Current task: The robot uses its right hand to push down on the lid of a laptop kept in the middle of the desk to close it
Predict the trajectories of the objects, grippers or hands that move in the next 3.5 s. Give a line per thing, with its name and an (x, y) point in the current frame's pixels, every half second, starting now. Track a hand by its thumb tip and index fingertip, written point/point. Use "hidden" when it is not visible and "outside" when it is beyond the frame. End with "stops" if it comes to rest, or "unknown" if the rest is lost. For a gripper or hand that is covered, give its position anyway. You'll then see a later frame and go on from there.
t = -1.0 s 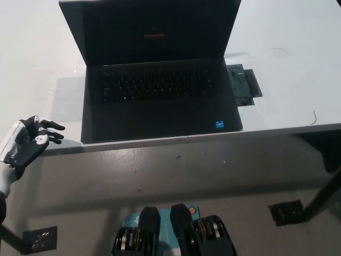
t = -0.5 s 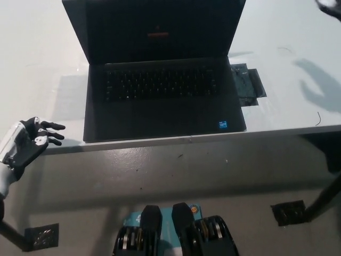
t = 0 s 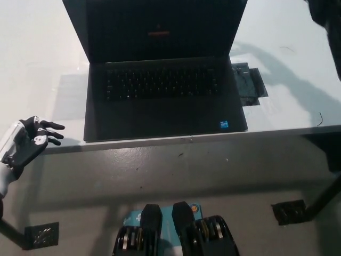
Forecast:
grey laptop: (163, 68) (163, 68) (162, 68) (162, 75) (163, 89) (162, 97) stops
left robot hand: (61, 144)/(64, 127) (63, 141)/(68, 125) (67, 136)/(72, 119) (68, 135)/(73, 119) (66, 135)/(72, 119) (64, 133)/(70, 117) stops
right robot hand: outside outside outside (198, 9)/(189, 0) (205, 48)/(195, 32) (219, 116)/(214, 100) (220, 118)/(217, 101) (234, 97)/(229, 82)

